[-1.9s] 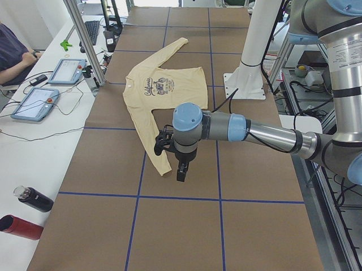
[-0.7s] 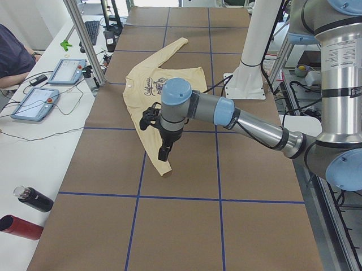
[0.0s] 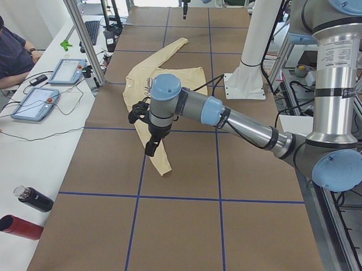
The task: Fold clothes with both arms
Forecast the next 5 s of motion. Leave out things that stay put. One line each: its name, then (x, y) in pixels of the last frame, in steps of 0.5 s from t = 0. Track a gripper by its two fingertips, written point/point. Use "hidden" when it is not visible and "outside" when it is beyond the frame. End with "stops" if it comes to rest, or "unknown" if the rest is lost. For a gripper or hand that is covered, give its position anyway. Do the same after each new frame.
robot's right gripper: (185, 19)/(185, 15) (185, 34)/(186, 30) (185, 40)/(186, 36) (186, 42)/(186, 39) (187, 43)/(187, 40) (188, 42)/(188, 42) (187, 40)/(187, 40) (178, 34)/(178, 34) (165, 31)/(165, 30) (156, 39)/(156, 39) (147, 61)/(147, 61)

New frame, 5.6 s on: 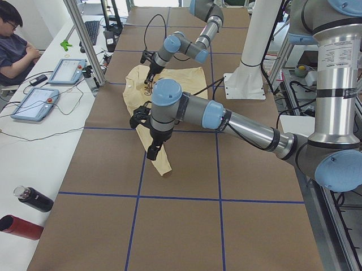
robot's left gripper: (153, 158)/(163, 141) (153, 158)/(163, 141) (152, 157)/(163, 140) (146, 152)/(158, 136) (149, 147)/(161, 133) (156, 155)/(165, 141) (156, 173)/(163, 158) (158, 177)/(162, 162) (158, 179)/(161, 166) (159, 177)/(162, 165) (161, 175)/(163, 167)
robot's right gripper: (145, 83)/(145, 83) (147, 89)/(147, 87) (146, 91)/(149, 83) (147, 82)/(150, 72) (152, 60)/(154, 52) (163, 34)/(162, 27) (172, 19)/(169, 13) (178, 14)/(175, 9) stops

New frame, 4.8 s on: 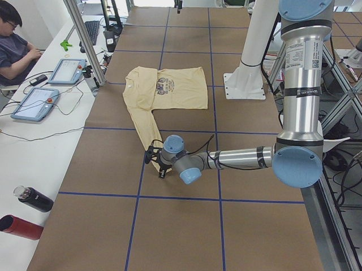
yellow long-sleeved shirt: (159, 99) (159, 99) (159, 99) (159, 99) (160, 96) (161, 94) (161, 90) stops
robot's left gripper: (160, 176)/(163, 166) (162, 175)/(164, 168) (163, 174)/(164, 170) (164, 161)/(165, 161) (159, 129)/(159, 128) (153, 89)/(153, 88) (148, 63)/(148, 62) (153, 54)/(153, 54) (153, 63)/(153, 62) (155, 62)/(150, 55) (162, 65)/(159, 55)

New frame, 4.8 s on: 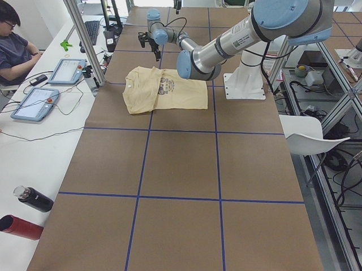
robot's left gripper: (157, 61)/(154, 53) (167, 72)/(166, 62) (187, 88)/(186, 77) (200, 102)/(200, 92) (204, 108)/(204, 98) (205, 109)/(204, 103) (205, 108)/(205, 104) (205, 105)/(205, 105) stops
robot's right gripper: (177, 15)/(175, 9) (180, 26)/(179, 21) (194, 43)/(194, 38) (205, 54)/(204, 48) (205, 57)/(205, 50) (205, 57)/(205, 50) (205, 57)/(205, 51) (205, 59)/(205, 52) (204, 65)/(204, 58) (201, 69)/(202, 63) (199, 70)/(201, 66)

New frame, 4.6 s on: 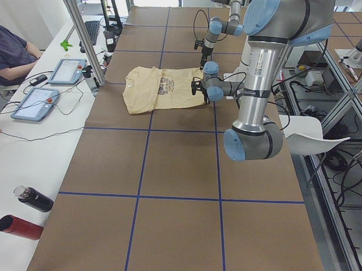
yellow long-sleeved shirt: (163, 89) (163, 89) (163, 89) (163, 89) (163, 89) (165, 88) (168, 87) (171, 86) (174, 86) (178, 87) (181, 89)
robot's left gripper: (205, 104)/(205, 103) (206, 103)/(206, 103) (206, 103)/(206, 102) (206, 103)/(206, 102) (206, 102)/(206, 102) (206, 102)/(206, 102) (206, 100)/(206, 100) (214, 87)/(214, 87) (230, 72)/(230, 71) (226, 73)/(226, 73) (199, 81)/(199, 81)
robot's right gripper: (201, 70)/(201, 64) (199, 70)/(201, 67) (198, 70)/(200, 67) (198, 69)/(199, 66) (197, 70)/(199, 67) (198, 70)/(200, 67) (200, 69)/(200, 69) (204, 58)/(204, 58) (223, 45)/(223, 45) (217, 46)/(217, 45) (193, 55)/(193, 55)

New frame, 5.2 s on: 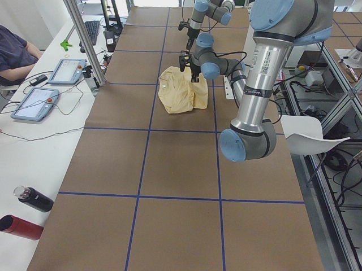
robot's left gripper: (192, 82)/(192, 82) (180, 89)/(180, 89) (173, 101)/(173, 100) (173, 103)/(173, 99) (179, 102)/(180, 91) (197, 105)/(197, 94) (201, 107)/(201, 98) (202, 108)/(202, 101) (203, 109)/(202, 102) (203, 106)/(202, 105) (200, 106)/(200, 106)
robot's right gripper: (188, 55)/(188, 54) (177, 57)/(178, 57) (174, 65)/(174, 65) (170, 66)/(172, 63) (166, 59)/(169, 53) (164, 55)/(167, 50) stops

